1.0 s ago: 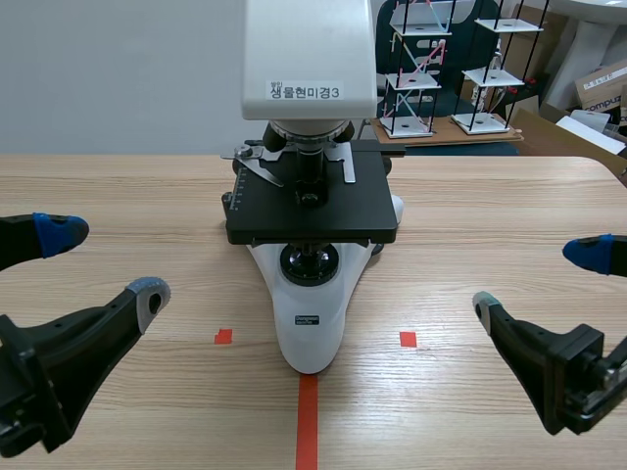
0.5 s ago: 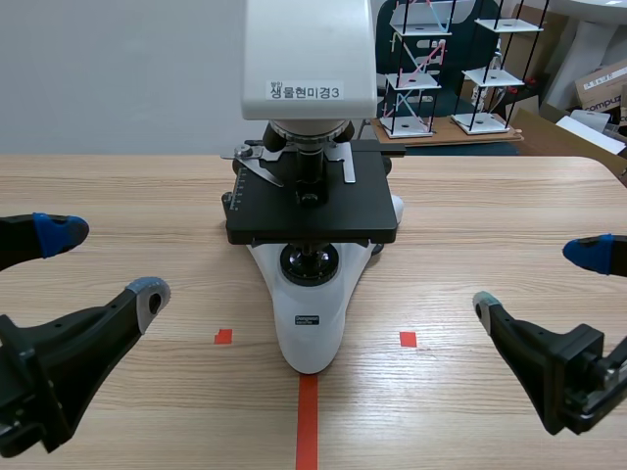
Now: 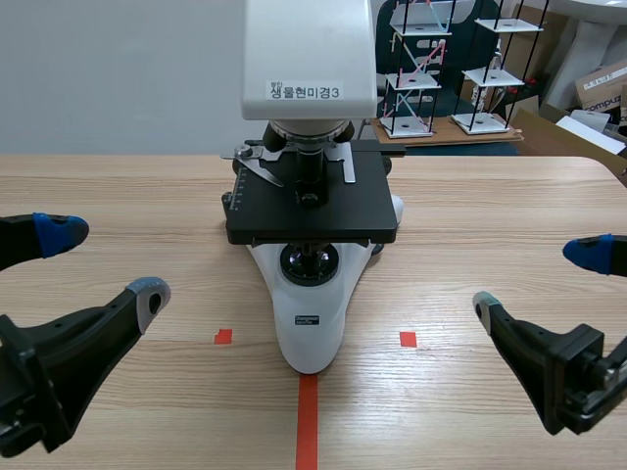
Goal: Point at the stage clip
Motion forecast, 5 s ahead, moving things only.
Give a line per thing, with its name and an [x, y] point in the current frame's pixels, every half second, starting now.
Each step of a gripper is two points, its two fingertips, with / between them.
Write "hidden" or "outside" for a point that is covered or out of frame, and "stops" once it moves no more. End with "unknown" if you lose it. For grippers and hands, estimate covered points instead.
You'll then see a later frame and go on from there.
left gripper: [84, 229]/[162, 286] [84, 229]/[162, 286] [85, 230]/[162, 287] [85, 231]/[163, 288] [85, 230]/[162, 287] [84, 228]/[162, 284] [84, 226]/[161, 282] [104, 210]/[164, 254] [138, 184]/[170, 209] [171, 158]/[176, 164] [174, 129]/[178, 137]

